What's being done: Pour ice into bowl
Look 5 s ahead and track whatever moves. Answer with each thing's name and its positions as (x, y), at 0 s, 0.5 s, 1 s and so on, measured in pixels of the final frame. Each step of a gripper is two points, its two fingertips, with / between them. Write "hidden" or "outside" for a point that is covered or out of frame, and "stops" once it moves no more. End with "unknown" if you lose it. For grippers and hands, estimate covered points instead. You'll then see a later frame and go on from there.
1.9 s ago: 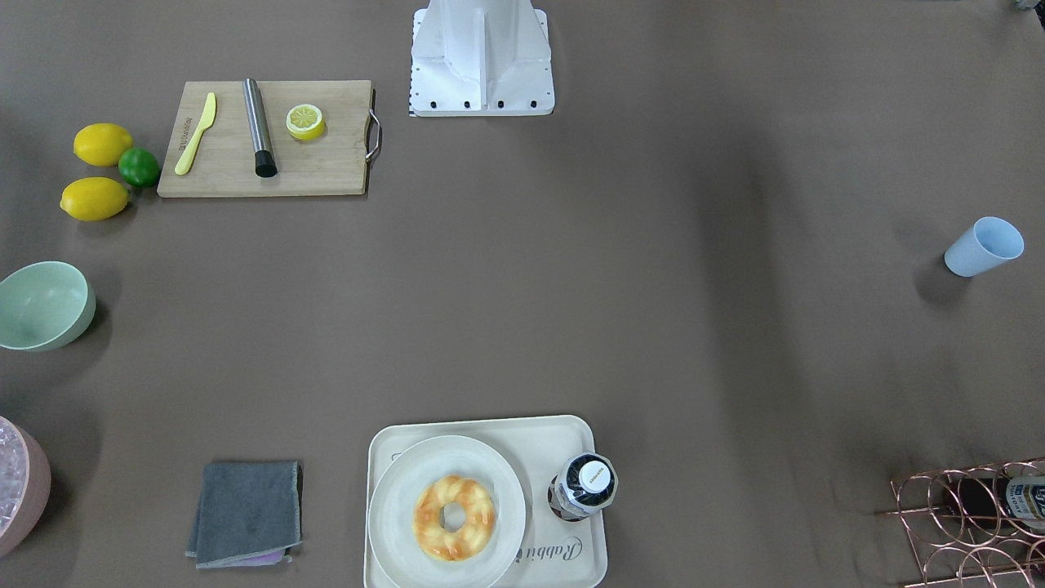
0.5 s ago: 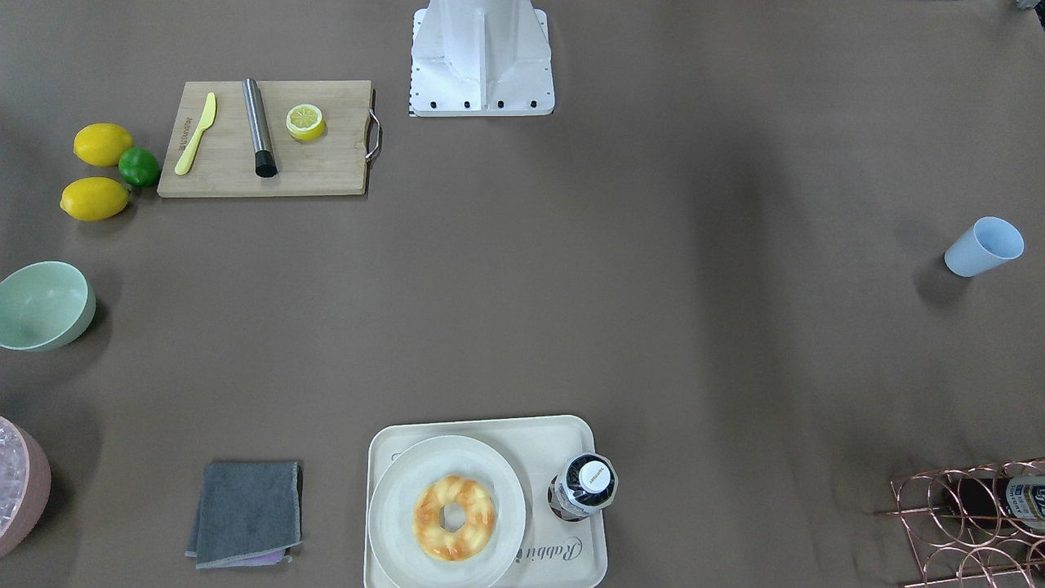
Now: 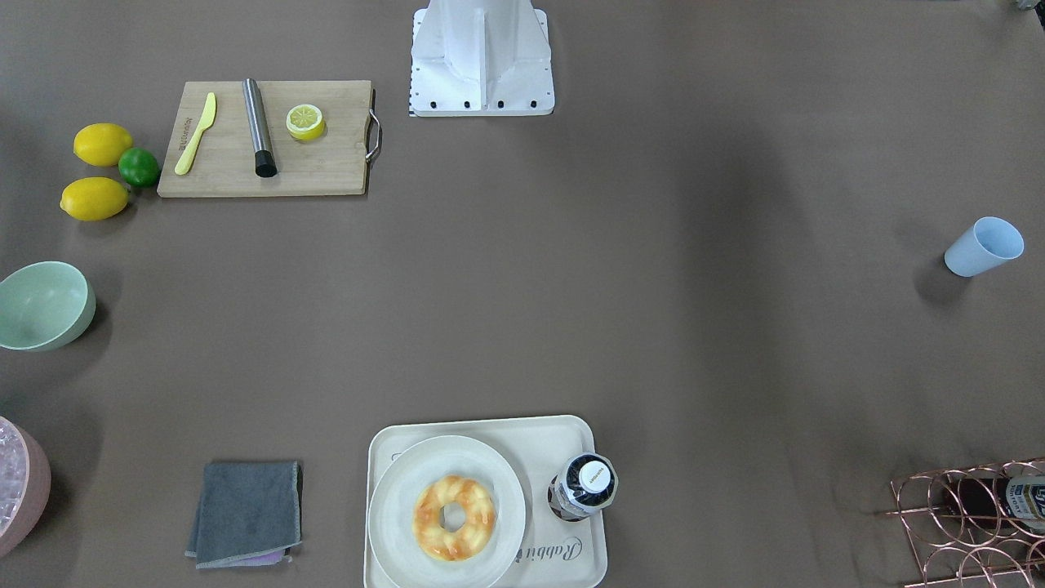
green bowl: (44, 305) (44, 305) (44, 305) (44, 305) (44, 305) (44, 305) (44, 305) (47, 305) (49, 304) (59, 307) (77, 310)
robot's left gripper: outside outside outside (1043, 190)/(1005, 231) (1021, 187)/(991, 236) (1008, 183)/(985, 235) (990, 177)/(970, 230) (982, 177)/(970, 234) (990, 185)/(987, 244) (974, 203)/(979, 260) (947, 208)/(952, 261)
robot's right gripper: outside outside outside (6, 336)/outside (17, 335)/outside (41, 323)/outside (47, 300)/outside (40, 304)/(13, 308) (35, 305)/(31, 306) (41, 311)/(37, 312) (64, 310)/(61, 311)

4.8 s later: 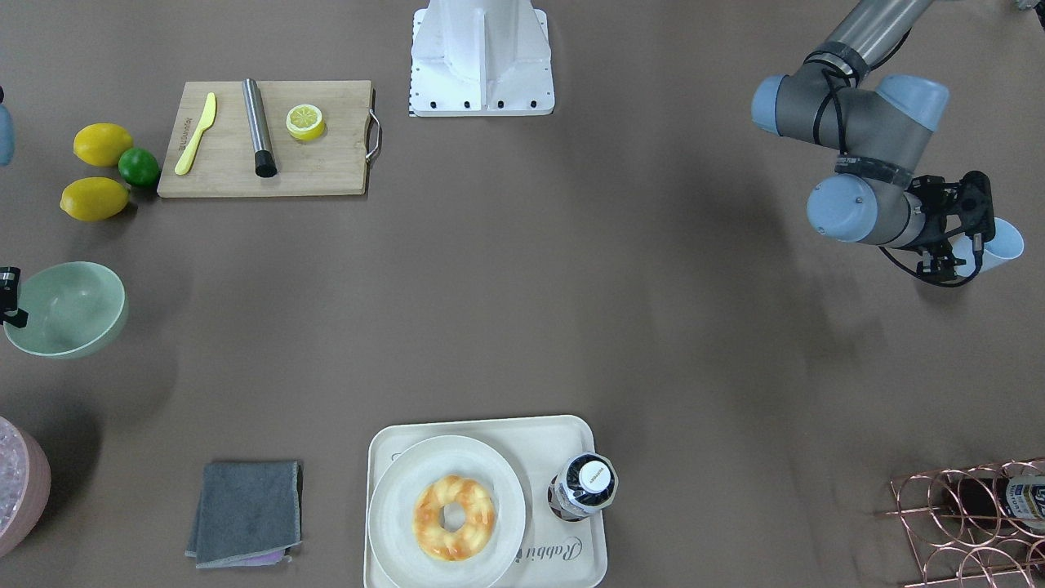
green bowl: (65, 309) (95, 311) (221, 334) (361, 328) (462, 299) (516, 282) (571, 265) (587, 264) (576, 273) stops
robot's left gripper: (955, 206)/(961, 261) (945, 209)/(951, 261) (951, 207)/(959, 259) (954, 205)/(961, 257) (957, 209)/(964, 262) (966, 219)/(974, 272) (970, 225)/(977, 277) (972, 225)/(980, 278) (971, 225)/(980, 277) stops
robot's right gripper: (48, 309)/(44, 309) (120, 323)/(116, 323) (255, 342)/(251, 342) (375, 307)/(371, 307) (465, 283)/(462, 283) (529, 269)/(526, 268) (551, 255)/(549, 255) (547, 258)/(544, 258) (554, 268)/(530, 267) (529, 280)/(463, 281) (312, 342)/(237, 351)

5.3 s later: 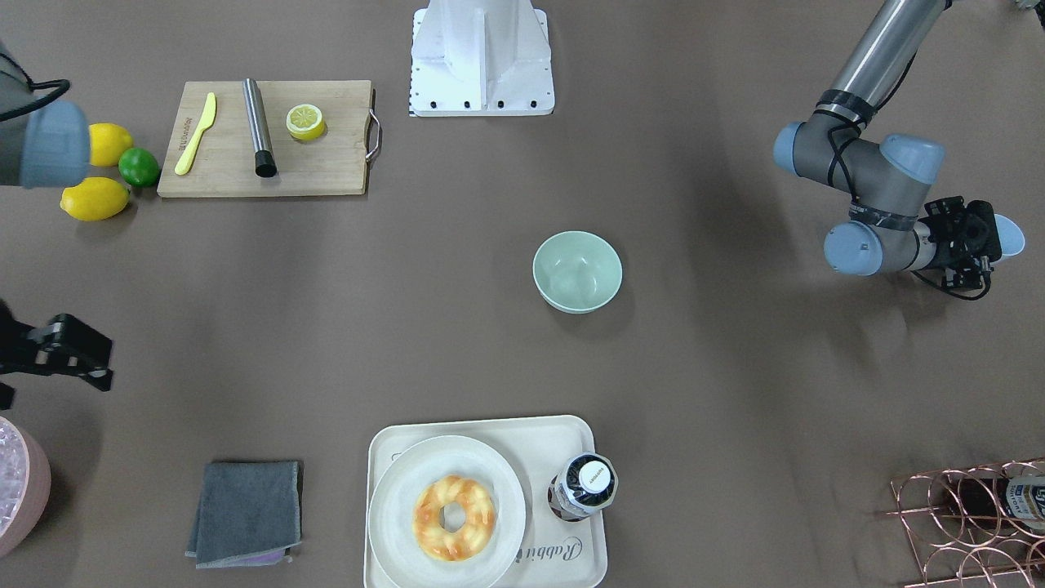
light blue cup: (983, 247) (986, 244) (989, 240) (935, 238) (873, 236) (811, 234) (731, 218) (654, 203) (614, 211) (575, 219) (541, 228)
robot's left gripper: (981, 218)/(991, 269) (990, 217)/(999, 265) (990, 225)/(997, 264) (963, 243)/(967, 284) (900, 239)/(901, 283) (809, 226)/(805, 269) (719, 209)/(712, 250) (639, 191)/(630, 229) (597, 190)/(585, 226) (567, 209)/(554, 242) (546, 220)/(535, 253)
robot's right gripper: (115, 370)/(30, 385) outside outside outside outside outside outside outside outside stops

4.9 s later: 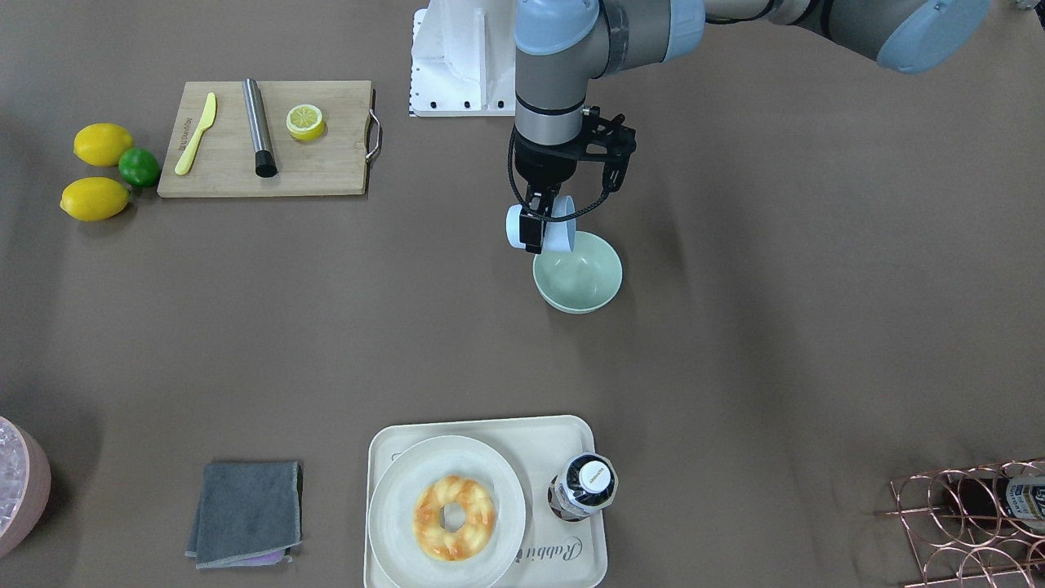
light blue cup: (540, 225) (547, 243) (553, 261) (544, 262) (534, 260) (527, 255) (543, 264) (568, 279) (682, 299) (792, 301) (873, 282)
robot's left gripper: (547, 218)/(536, 250) (553, 245)/(549, 278) (552, 256)/(553, 288) (540, 264)/(548, 295) (529, 264)/(542, 293) (516, 250)/(531, 274) (508, 246)/(527, 268) (530, 262)/(551, 286) (665, 305)/(690, 338) (787, 302)/(812, 337) (892, 286)/(915, 322)

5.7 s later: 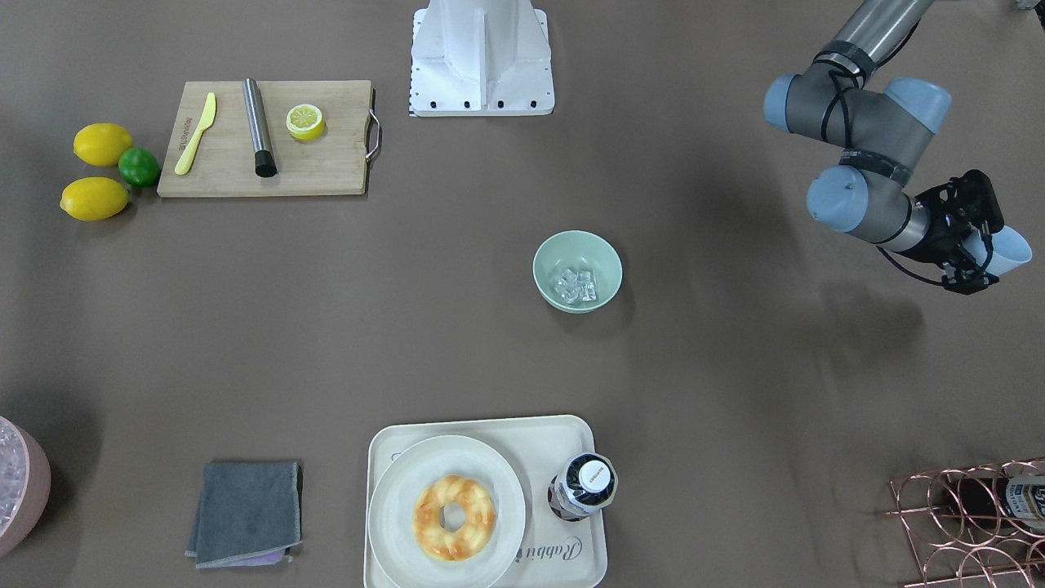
green bowl: (578, 271) (578, 271) (578, 271) (578, 271) (578, 271) (578, 271) (578, 271) (579, 271) (581, 271) (564, 279) (527, 297)
light blue cup: (993, 253) (980, 245) (967, 236) (962, 237) stops
clear ice cubes: (575, 286) (575, 286) (575, 286) (575, 286) (575, 286) (575, 286) (575, 286) (575, 286) (576, 286) (561, 293) (527, 309)
robot's left gripper: (987, 239)/(997, 276) (974, 225)/(980, 261) (968, 223)/(972, 260) (962, 218)/(966, 267) (973, 205)/(974, 256) (996, 172)/(994, 224) outside outside outside outside outside
robot's right gripper: outside outside (33, 307)/outside (266, 306)/(196, 290) (451, 266)/(387, 254) (546, 244)/(486, 234) (570, 259)/(513, 251) (562, 279)/(508, 271) (549, 282)/(522, 278) (545, 277)/(542, 277) (539, 290)/(535, 290)

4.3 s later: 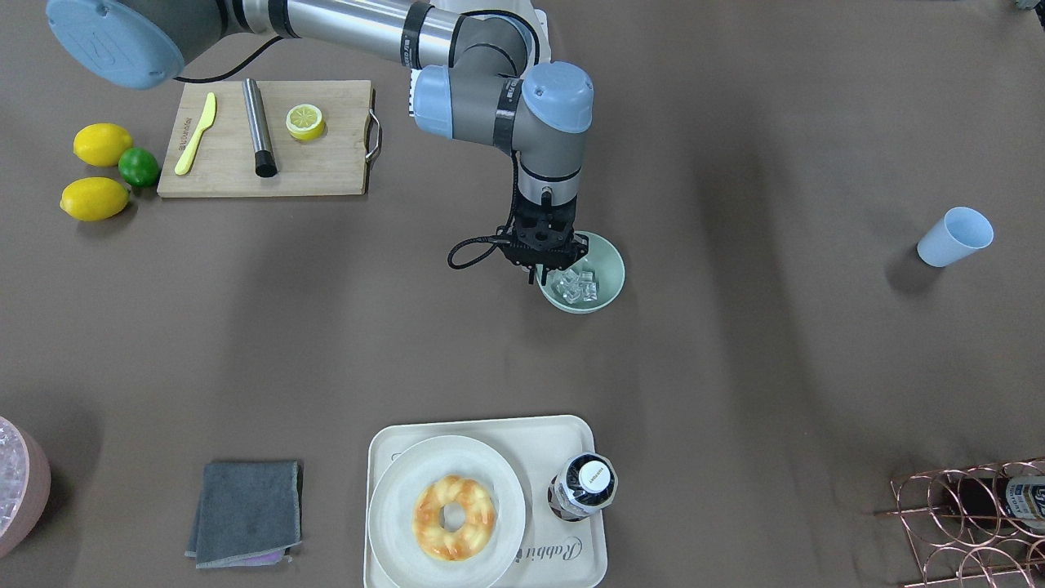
green bowl: (581, 271) (544, 289) (507, 307) (460, 323) (284, 314) (108, 306) hidden hidden hidden hidden hidden
clear ice cubes: (576, 286) (543, 301) (510, 317) (468, 331) (303, 323) (139, 314) hidden hidden hidden hidden hidden
robot's right gripper: (545, 278)/(537, 277) (545, 282)/(541, 282) (515, 299)/(512, 298) (413, 319)/(410, 319) (232, 317)/(228, 317) (70, 310)/(66, 311) outside outside outside outside outside

